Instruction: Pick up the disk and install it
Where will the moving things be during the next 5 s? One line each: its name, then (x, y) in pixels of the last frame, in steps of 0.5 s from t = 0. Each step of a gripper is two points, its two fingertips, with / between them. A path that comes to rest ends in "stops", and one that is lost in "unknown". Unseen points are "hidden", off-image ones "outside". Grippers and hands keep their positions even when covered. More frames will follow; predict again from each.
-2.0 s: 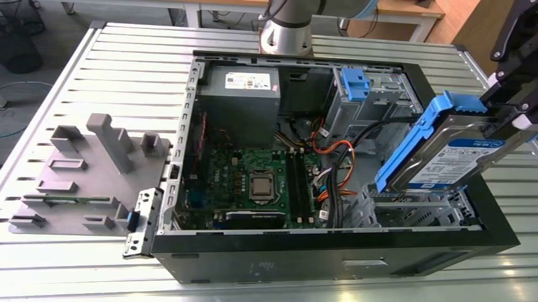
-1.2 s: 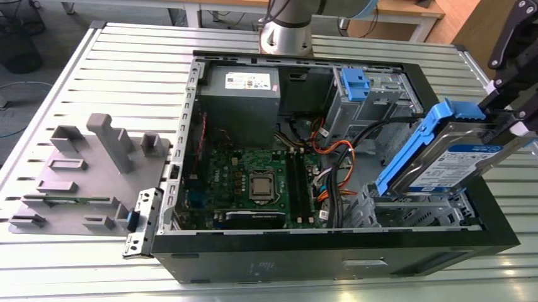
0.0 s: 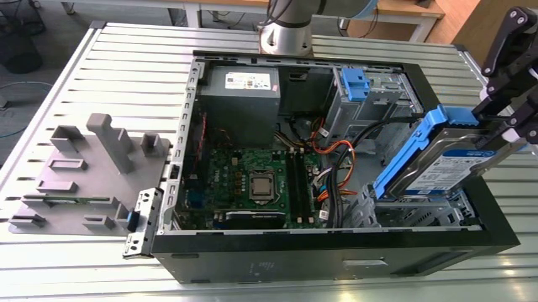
hard disk in blue caddy: (446, 156) (445, 155) (443, 155) (441, 156) (440, 158) (438, 160) (436, 162) (434, 164) (432, 167) (429, 169) (426, 172)
gripper: (475, 122)/(486, 141) (473, 120)/(484, 140) (470, 121)/(481, 141) (469, 122)/(480, 141) (469, 123)/(479, 142) (467, 124)/(478, 143) (463, 128)/(473, 147) (458, 133)/(467, 152) (455, 137)/(464, 155) (455, 137)/(464, 155) (451, 141)/(460, 159)

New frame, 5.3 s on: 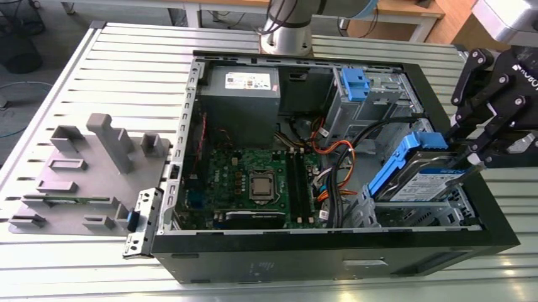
hard disk in blue caddy: (425, 174) (422, 178) (418, 182) (415, 185) (413, 188) (410, 191) (408, 194) (405, 197) (403, 200) (401, 201) (396, 207)
gripper: (449, 144)/(458, 162) (444, 148)/(453, 166) (440, 153)/(448, 170) (436, 157)/(444, 174) (432, 161)/(440, 178) (429, 165)/(436, 182) (425, 168)/(432, 185) (422, 172)/(428, 189) (419, 175)/(425, 192) stops

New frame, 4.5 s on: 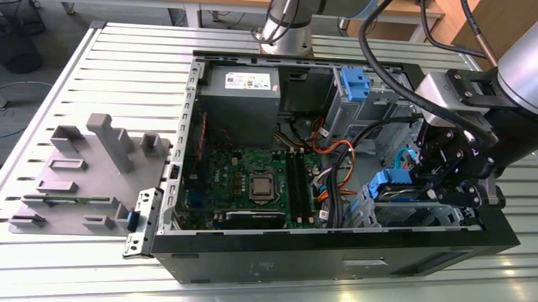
hard disk in blue caddy: (401, 201) (396, 207) (393, 211) stops
gripper: (418, 176)/(424, 193) (418, 176)/(424, 193) (417, 174)/(425, 195) (417, 174)/(425, 195) (417, 173)/(425, 195) (418, 172)/(426, 194) (421, 170)/(429, 191) (423, 167)/(431, 189) (423, 167)/(432, 189) stops

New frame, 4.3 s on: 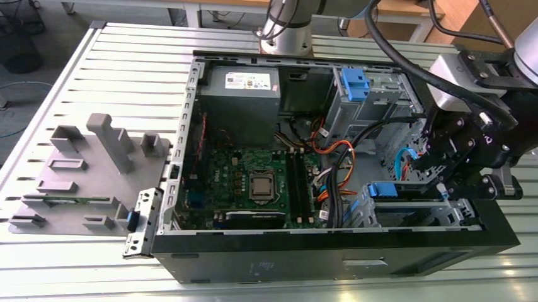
gripper: (424, 166)/(433, 188) (426, 164)/(434, 187) (427, 163)/(436, 185) (427, 163)/(436, 185) (427, 162)/(436, 185) (427, 162)/(436, 184) (426, 160)/(435, 182) (424, 155)/(432, 176) stops

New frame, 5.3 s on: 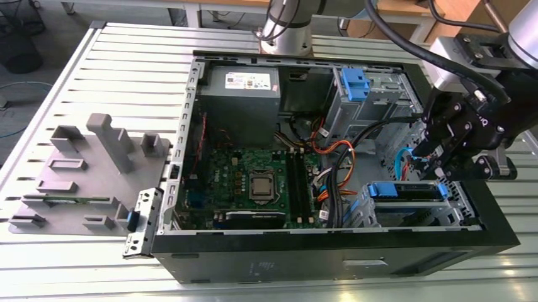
gripper: (422, 153)/(431, 174) (422, 154)/(431, 175) (422, 154)/(430, 175) (421, 156)/(429, 176) (420, 157)/(429, 178) (420, 157)/(429, 178) (421, 158)/(429, 178) (422, 163)/(426, 173) stops

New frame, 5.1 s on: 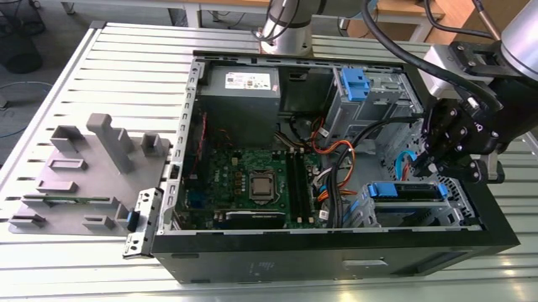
gripper: (423, 166)/(425, 170) (423, 168)/(424, 172) (422, 170)/(423, 174) (420, 171)/(421, 175) (419, 173)/(420, 177) stops

